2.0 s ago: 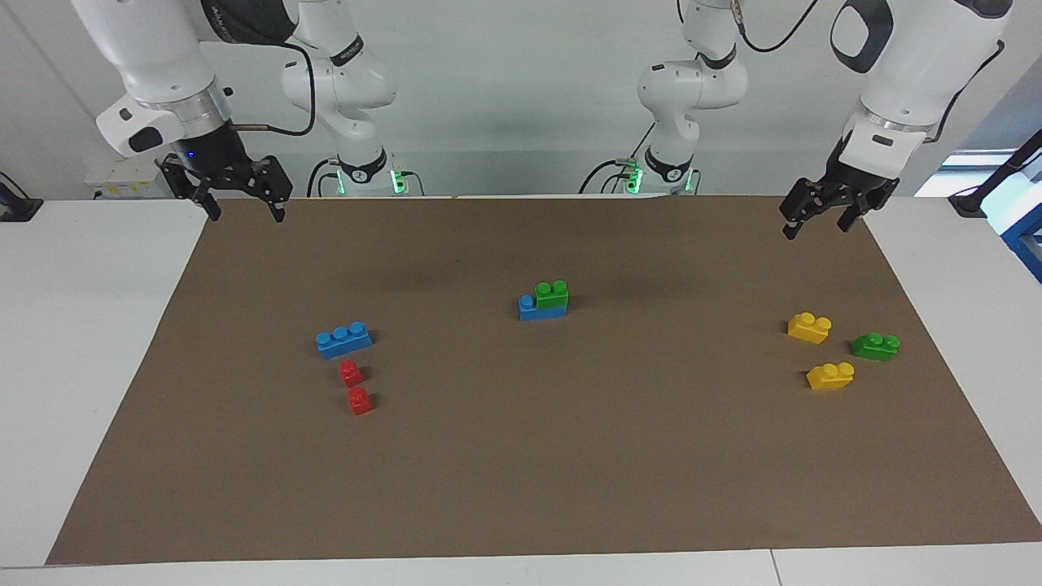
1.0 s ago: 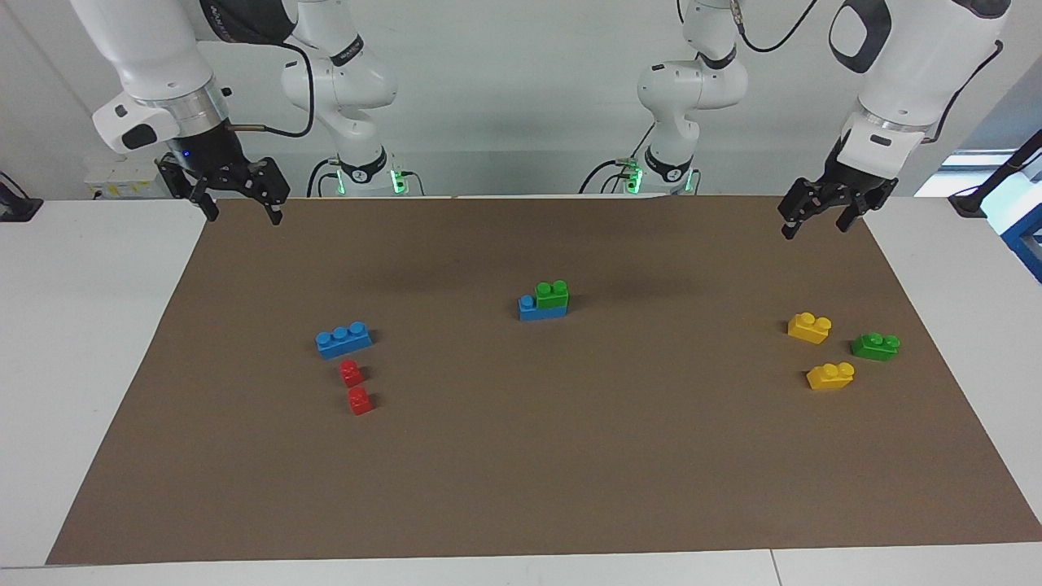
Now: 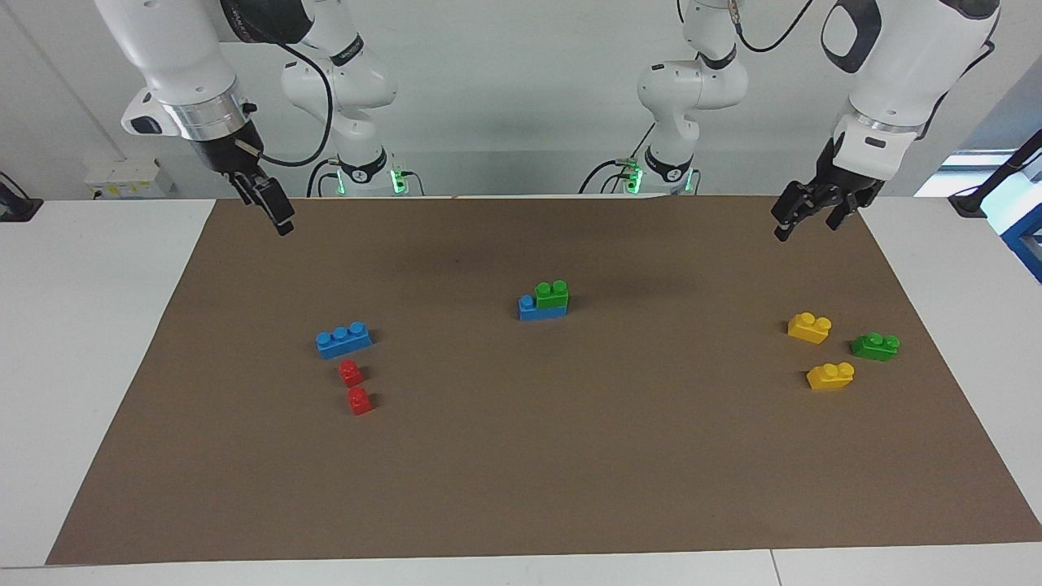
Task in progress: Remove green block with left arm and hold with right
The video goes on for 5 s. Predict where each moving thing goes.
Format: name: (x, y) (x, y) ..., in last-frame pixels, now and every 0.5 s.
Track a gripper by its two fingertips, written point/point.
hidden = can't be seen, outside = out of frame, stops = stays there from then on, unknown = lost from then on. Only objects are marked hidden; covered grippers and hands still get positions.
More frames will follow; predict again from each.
robot's left gripper: (784, 236)/(832, 226) (764, 243)/(801, 223) (746, 250)/(767, 221) (725, 252)/(730, 216) (711, 258)/(700, 220) (691, 264)/(676, 227) (678, 265)/(662, 229) stops
robot's right gripper: (251, 202)/(285, 230) (294, 192)/(299, 232) (333, 189)/(333, 230) (363, 201)/(361, 239) (392, 210)/(391, 247) (413, 215)/(411, 250) (451, 210)/(454, 246) (452, 217)/(454, 254) (469, 238)/(471, 275) (483, 261)/(484, 296) (500, 271)/(501, 305)

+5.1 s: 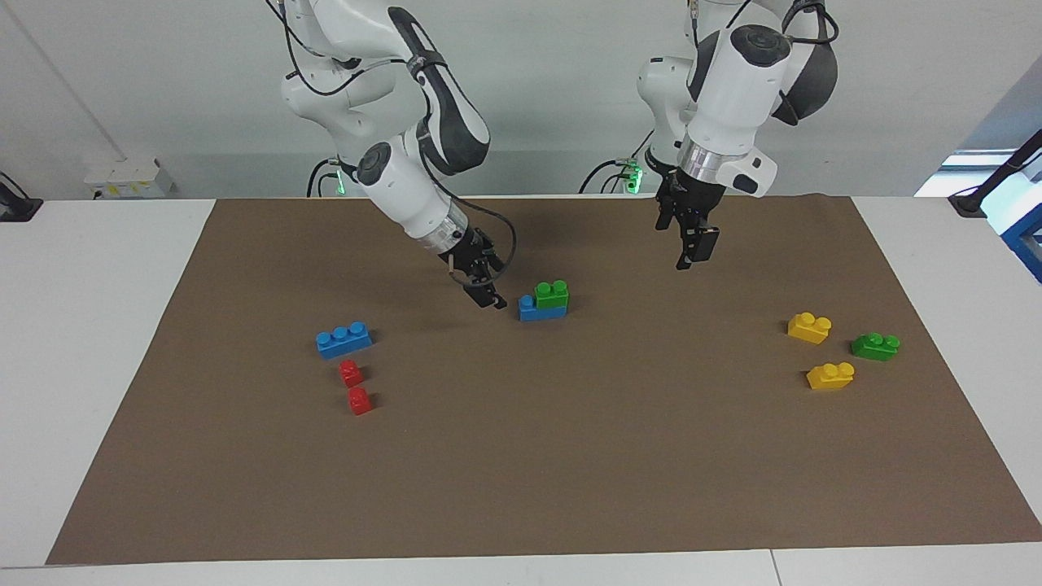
robot's left gripper: (683, 267)/(663, 231) (681, 266)/(658, 231) (674, 266)/(651, 230) (657, 269)/(633, 234) (635, 277)/(611, 242) (617, 281)/(593, 247) (600, 285)/(578, 252) (583, 284)/(563, 251) (572, 291)/(552, 259) (569, 298)/(550, 266) (569, 303)/(549, 272)
robot's right gripper: (502, 272)/(503, 306) (513, 272)/(515, 305) (514, 269)/(518, 302) (514, 272)/(518, 306) (520, 279)/(523, 312) (522, 283)/(526, 317) (525, 289)/(527, 323) (527, 290)/(530, 324) (528, 294)/(530, 328) (530, 296)/(532, 327) (533, 304)/(534, 323)

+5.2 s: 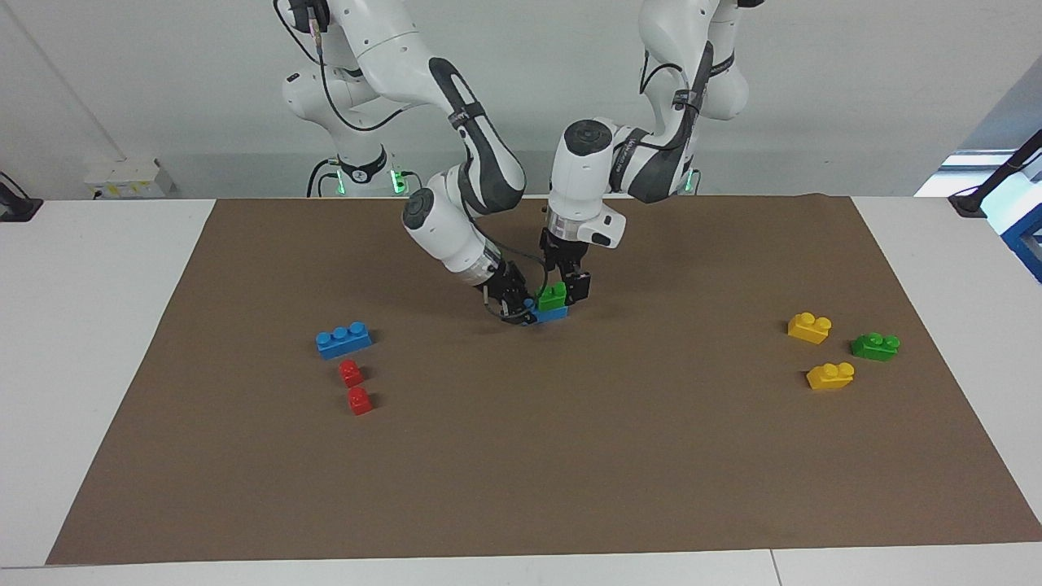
green block: (552, 296) (554, 300) (554, 300) (554, 301) (554, 301) (554, 300) (554, 300) (555, 299) (556, 295) (563, 285) (592, 280)
robot's left gripper: (569, 304)/(549, 273) (569, 309)/(549, 278) (568, 310)/(549, 280) (567, 316)/(548, 285) (565, 316)/(547, 286) (559, 311)/(551, 298) (559, 311)/(551, 298) (561, 311)/(553, 297) (561, 308)/(554, 295) (570, 295)/(562, 283) (591, 283)/(583, 271)

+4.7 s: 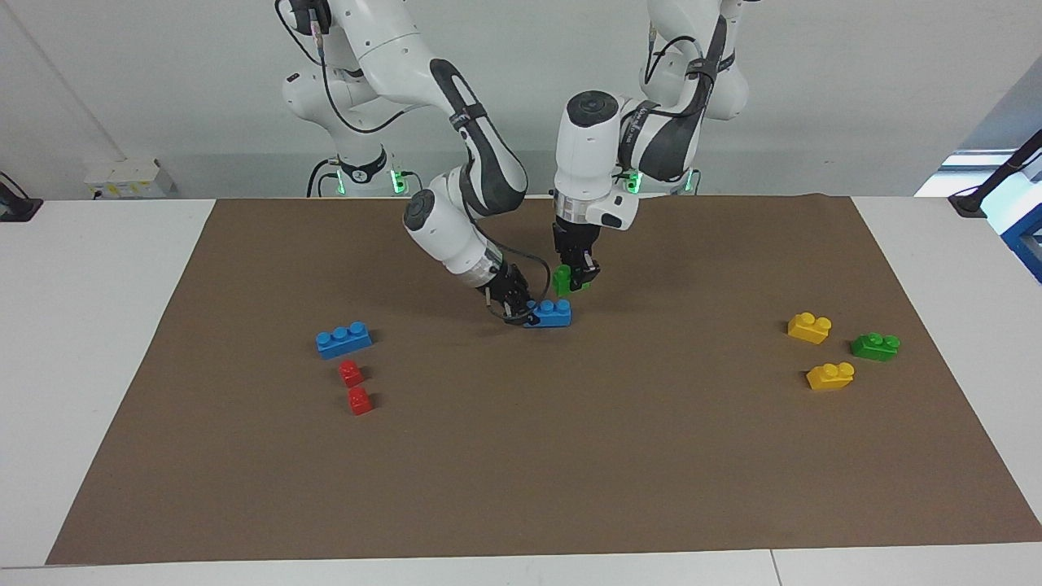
green block: (568, 280) (605, 280) (641, 280) (686, 287) (718, 288) (743, 290) (749, 303) (750, 317) (751, 325) stops
long blue block: (549, 314) (550, 313) (548, 310) (518, 300) (465, 292) (407, 284) (347, 273) (331, 272) (322, 277) (327, 288) (340, 297)
robot's left gripper: (575, 290)/(567, 278) (606, 284)/(598, 272) (648, 292)/(642, 278) (689, 299)/(687, 285) (724, 296)/(725, 283) (740, 303)/(743, 291) (745, 313)/(750, 302) (750, 327)/(755, 317) (747, 335)/(752, 325) stops
robot's right gripper: (536, 310)/(537, 323) (539, 311)/(540, 324) (534, 307)/(534, 320) (511, 296)/(511, 310) (457, 287)/(458, 301) (393, 282)/(393, 296) (336, 273)/(336, 286) (311, 269)/(312, 282) (310, 275)/(311, 288) (313, 288)/(314, 300) (330, 297)/(331, 308)

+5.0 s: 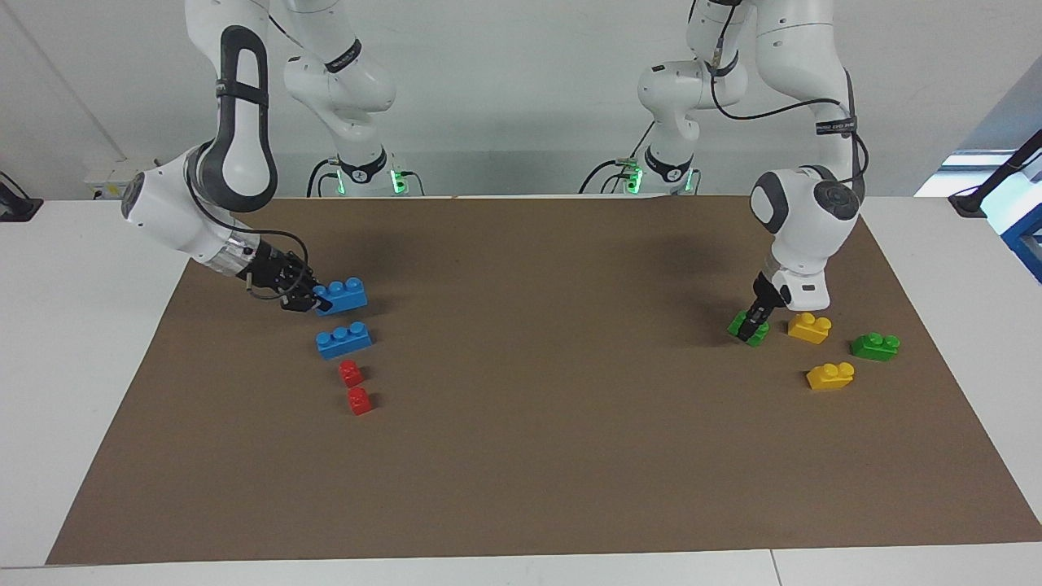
long blue block: (340, 296) (342, 301) (340, 304) (339, 307) (339, 312) stops
robot's left gripper: (744, 338)/(753, 325) (745, 343)/(762, 317) (770, 338)/(788, 311) (791, 316)/(815, 290) (801, 269)/(842, 253) (792, 222)/(840, 213) (792, 202)/(840, 193) (800, 202)/(849, 194) (797, 214)/(846, 206) stops
robot's right gripper: (328, 296)/(330, 308) (331, 302)/(333, 313) (329, 304)/(330, 315) (328, 309)/(330, 319) (327, 314)/(329, 324) (327, 314)/(329, 325) (319, 311)/(323, 335) stops

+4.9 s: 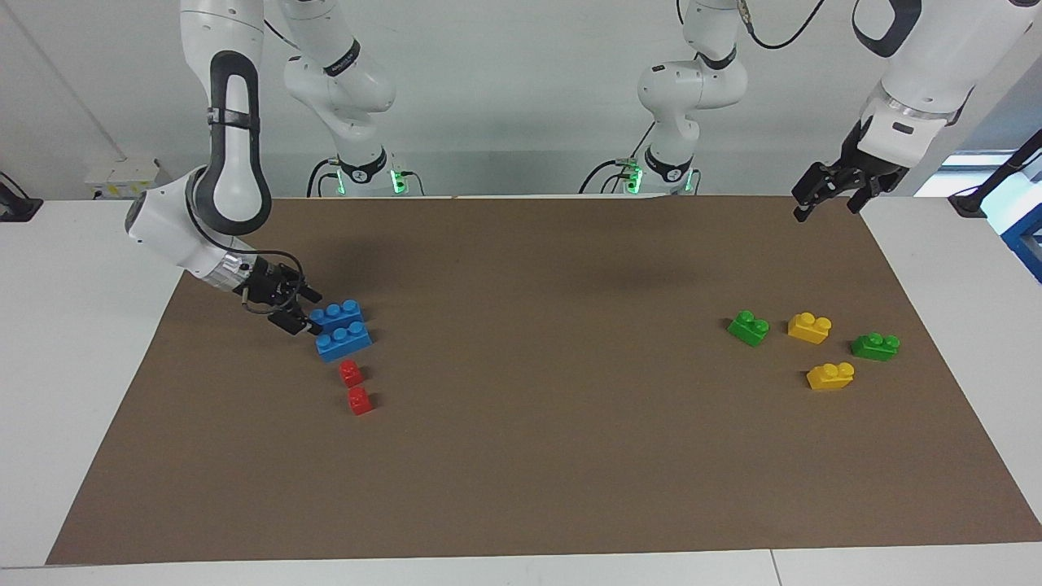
robot's right gripper: (320, 302)/(322, 331) (314, 297)/(315, 326) (285, 282)/(288, 312) (269, 270)/(280, 298) (275, 243)/(303, 263) (253, 223)/(299, 229) (239, 217)/(296, 216) (228, 208)/(287, 209) (220, 205)/(279, 208) stops

